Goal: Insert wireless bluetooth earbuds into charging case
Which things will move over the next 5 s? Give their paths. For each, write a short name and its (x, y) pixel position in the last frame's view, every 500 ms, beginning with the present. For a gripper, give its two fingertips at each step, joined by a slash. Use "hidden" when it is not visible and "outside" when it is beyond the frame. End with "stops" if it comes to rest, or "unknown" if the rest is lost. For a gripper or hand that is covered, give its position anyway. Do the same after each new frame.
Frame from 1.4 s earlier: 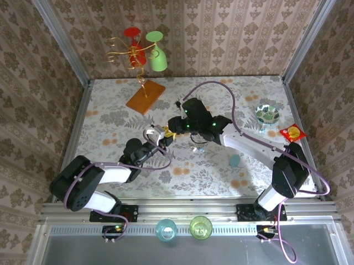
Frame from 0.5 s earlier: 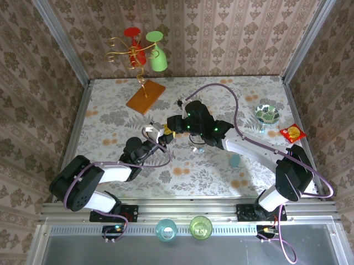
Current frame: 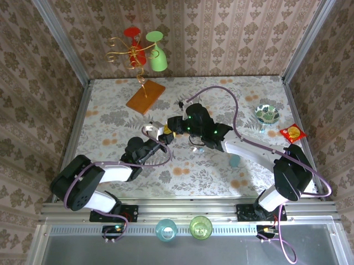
robot's left gripper: (173, 126)/(174, 128) (172, 125)/(173, 126) (172, 125)/(173, 126) (173, 122)/(175, 123) (173, 122)/(174, 123) (174, 124)/(175, 125) (174, 124)/(175, 125) (174, 124)/(176, 125) (172, 122)/(174, 123) (165, 126)/(167, 128) (167, 129)/(168, 131)
robot's right gripper: (168, 120)/(173, 119) (170, 120)/(174, 119) (170, 119)/(174, 119) (169, 115)/(173, 114) (169, 115)/(173, 114) (170, 117)/(175, 117) (170, 119)/(175, 118) (171, 119)/(177, 118) (177, 115)/(191, 113) (199, 128)/(213, 129) (191, 148)/(200, 149)

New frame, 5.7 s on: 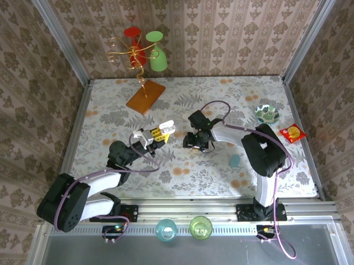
white earbud charging case: (168, 128) (166, 128) (163, 127) (161, 126) (159, 125) (157, 124) stops
white earbud: (194, 147) (187, 145) (187, 146) hidden hidden hidden (191, 149) stops
robot's left gripper: (167, 131)/(168, 133) (165, 131)/(166, 133) (162, 130)/(164, 132) (159, 129)/(161, 131) (158, 129)/(159, 130) stops

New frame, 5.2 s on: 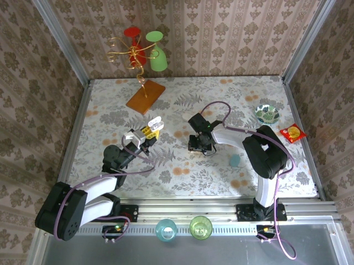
white earbud charging case: (156, 124) (156, 124) (157, 124) (157, 124) (158, 126) (163, 131) (166, 135) stops
white earbud: (192, 151) (192, 151) (192, 151) (192, 151) hidden hidden (168, 134) stops
robot's left gripper: (156, 128)/(157, 129) (156, 128)/(158, 129) (156, 128)/(158, 130) (156, 128)/(158, 130) (158, 130)/(160, 131) (165, 136)/(166, 137) (167, 139)/(168, 140) (167, 138)/(168, 140) stops
robot's right gripper: (191, 148)/(196, 149) (190, 147)/(195, 147) (191, 147)/(195, 147) (191, 147)/(194, 147) (192, 134)/(195, 133) (178, 124)/(181, 122) (169, 129)/(171, 126) (170, 129)/(172, 126) (171, 131)/(174, 128) (170, 133)/(174, 127) (170, 135)/(175, 126)

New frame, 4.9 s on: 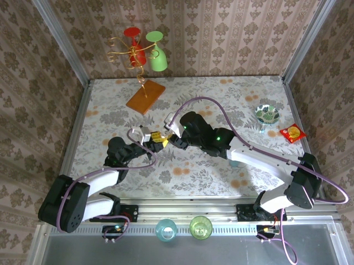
robot's right gripper: (169, 135)/(175, 127) (173, 133)/(183, 121) (174, 125)/(185, 117) (170, 133)/(177, 129) (172, 132)/(175, 130) (169, 133)/(173, 129) (170, 133)/(173, 130) (169, 130)/(173, 126) stops

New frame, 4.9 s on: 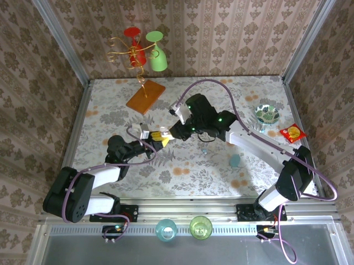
white earbud charging case: (167, 133) (167, 132) (167, 130) (167, 129) (165, 127) (161, 125) (160, 127) (159, 128) (159, 129) stops
white earbud: (168, 134) (169, 132) (169, 131) (170, 129) (168, 128) (165, 126) (164, 127) hidden hidden (165, 131) (165, 132)
robot's left gripper: (167, 136)/(168, 137) (167, 136)/(167, 138) (167, 133)/(167, 135) (166, 133)/(167, 135) (164, 130)/(165, 132) (161, 129)/(162, 130) (159, 129)/(161, 131) (159, 130)/(160, 132) (158, 131)/(160, 133) stops
robot's right gripper: (170, 130)/(172, 128) (170, 133)/(171, 130) (171, 135)/(174, 127) (173, 125)/(179, 117) (174, 127)/(177, 124) (172, 126)/(177, 125) (163, 125)/(169, 124) (162, 127)/(166, 126) (162, 127)/(166, 127) (161, 118)/(174, 114) (158, 121)/(171, 116)

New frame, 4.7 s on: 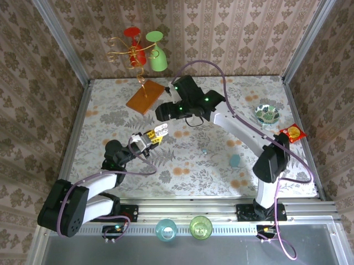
white earbud charging case: (161, 130) (161, 131) (165, 135) (168, 137) (172, 134) (191, 123) (204, 126) stops
robot's left gripper: (160, 133)/(161, 135) (160, 133)/(161, 135) (159, 133)/(161, 135) (168, 139)/(169, 141) (169, 138)/(170, 141) (164, 130)/(174, 146) (167, 138)/(178, 155) (167, 137)/(178, 154) (167, 136)/(178, 153) stops
robot's right gripper: (158, 115)/(171, 111) (159, 122)/(171, 117) (166, 132)/(176, 122) (174, 143)/(174, 131) (173, 140)/(173, 138) (191, 119)/(193, 118) (200, 127)/(203, 128) (209, 125)/(223, 128) (231, 142)/(249, 147) (221, 158)/(237, 162) (220, 154)/(236, 159)

